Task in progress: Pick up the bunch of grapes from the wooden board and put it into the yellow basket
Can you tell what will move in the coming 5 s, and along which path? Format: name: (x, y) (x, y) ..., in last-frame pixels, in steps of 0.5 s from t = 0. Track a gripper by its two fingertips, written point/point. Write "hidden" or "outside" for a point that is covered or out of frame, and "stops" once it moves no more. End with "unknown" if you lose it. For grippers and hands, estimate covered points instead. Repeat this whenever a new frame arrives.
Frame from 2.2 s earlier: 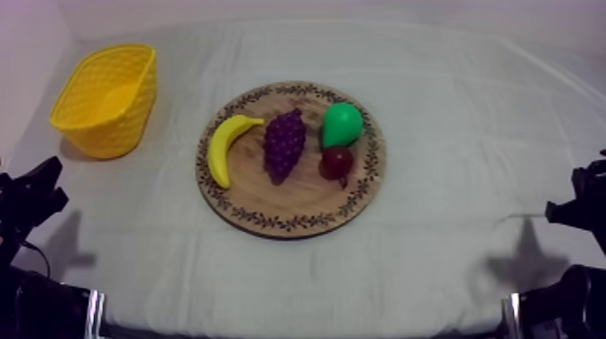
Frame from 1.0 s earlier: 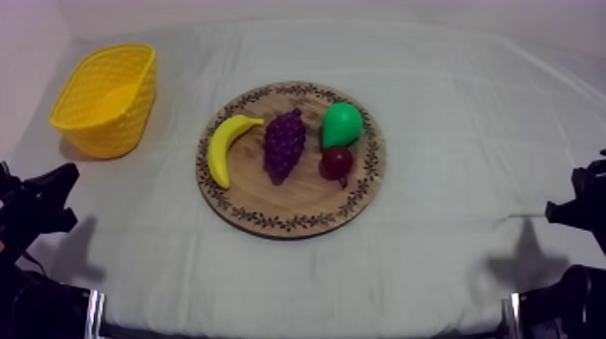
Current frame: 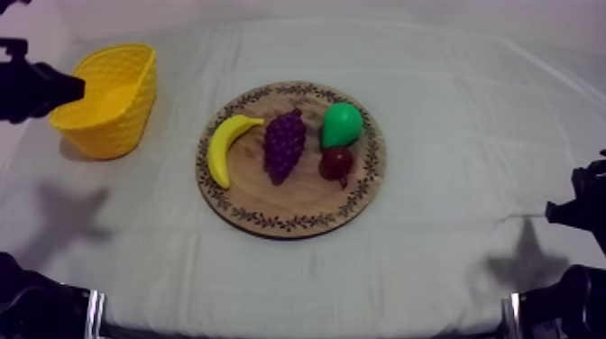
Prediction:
purple bunch of grapes: (284, 145) (284, 145) (284, 145) (284, 145) (284, 145) (284, 145) (284, 145) (284, 145) (283, 146) (280, 130) (266, 89)
robot's left gripper: (76, 99)/(76, 99) (134, 80)/(134, 80) (224, 92)/(224, 92) (264, 98)/(266, 98) (251, 99)/(294, 103) (244, 103)/(315, 110) (247, 127)/(308, 137) (257, 134)/(312, 145) (261, 136)/(306, 145) (259, 127)/(301, 136) (248, 71)/(296, 76)

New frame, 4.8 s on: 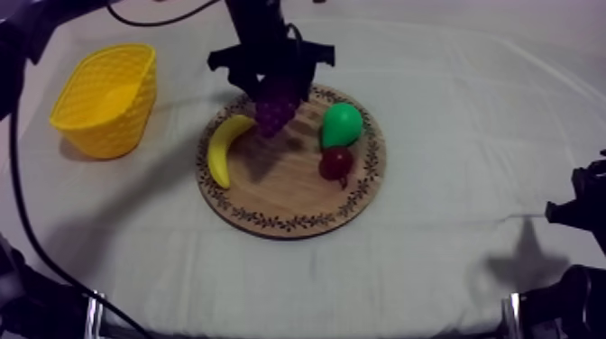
purple bunch of grapes: (277, 103) (248, 67) (181, 51) (104, 53) (95, 66) (109, 87) (112, 92) (115, 96) stops
robot's left gripper: (253, 95)/(298, 102) (234, 48)/(283, 50) (162, 51)/(203, 50) (89, 54)/(126, 47) (79, 69)/(115, 61) (93, 91)/(130, 83) (83, 88)/(132, 77) (74, 82)/(115, 72) (53, 107)/(82, 101) (66, 134)/(67, 134) (65, 173)/(65, 173)

